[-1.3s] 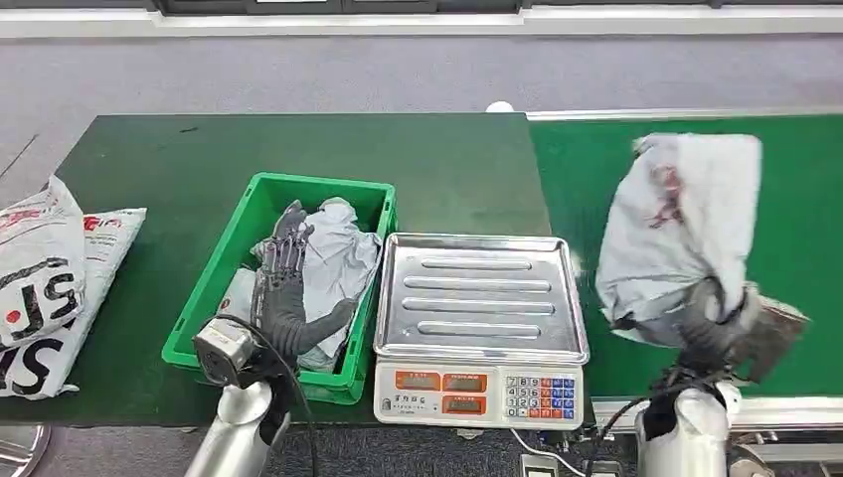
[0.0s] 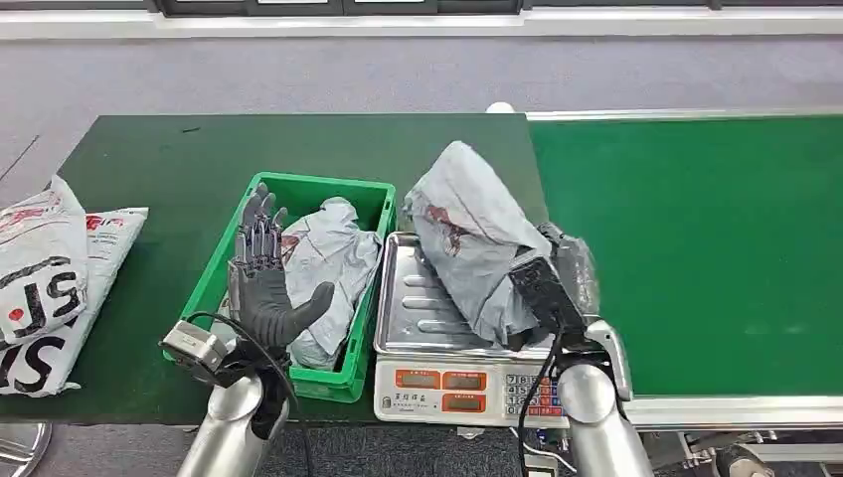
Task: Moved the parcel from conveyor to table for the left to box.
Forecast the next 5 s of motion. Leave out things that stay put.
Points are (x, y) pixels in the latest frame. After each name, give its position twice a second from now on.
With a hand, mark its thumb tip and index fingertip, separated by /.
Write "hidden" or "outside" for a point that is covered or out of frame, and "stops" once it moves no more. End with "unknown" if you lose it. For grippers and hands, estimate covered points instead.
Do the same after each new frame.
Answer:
grey plastic parcel with red print: (481, 246) (449, 270) (439, 280) (446, 283) (454, 287) (461, 289) (462, 285) (446, 272) (365, 222) (299, 188) (294, 216)
left robot hand: (328, 286)/(265, 186) (328, 288)/(265, 190) (327, 290)/(265, 195) (367, 304)/(323, 207) (433, 326)/(420, 224) (486, 344)/(497, 246) (484, 342)/(493, 282) (469, 336)/(473, 303) (405, 315)/(388, 264) (351, 296)/(318, 234) (340, 287)/(307, 243)
right robot hand: (511, 340)/(524, 237) (468, 361)/(483, 258) (448, 327)/(481, 227) (480, 288)/(546, 192) (536, 269)/(637, 177) (582, 254)/(711, 167) (587, 252)/(715, 171) (592, 249)/(719, 173) (593, 245)/(717, 171) (594, 243)/(715, 171) (593, 253)/(712, 181)

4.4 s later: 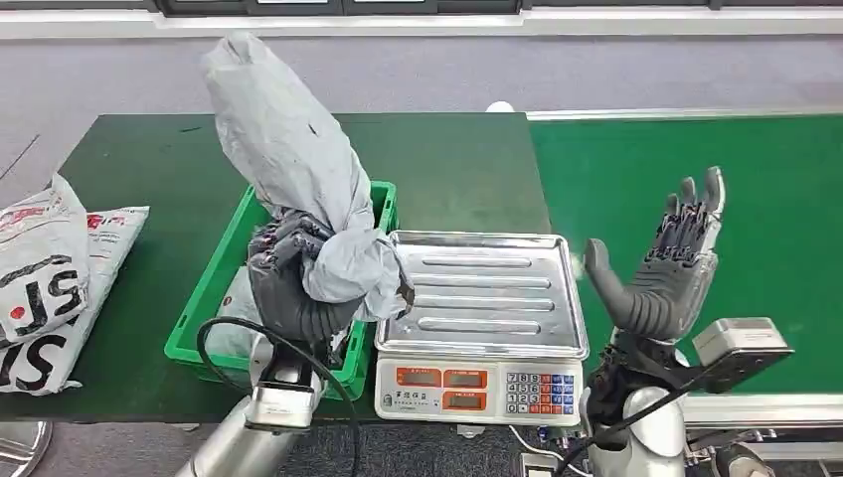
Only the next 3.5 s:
grey plastic parcel with red print: (300, 182) (295, 210) (289, 239) (287, 257) (289, 261) stops
left robot hand: (353, 298)/(320, 232) (342, 289)/(309, 241) (332, 280)/(299, 250) (322, 274)/(283, 246) (312, 273)/(260, 222) (303, 273)/(238, 198) (265, 280)/(198, 181) (216, 290)/(158, 178)
right robot hand: (594, 241)/(715, 169) (593, 251)/(712, 179) (592, 261)/(709, 189) (592, 267)/(708, 195) (593, 266)/(709, 194) (595, 264)/(711, 194) (598, 261)/(713, 194) (601, 258)/(715, 194)

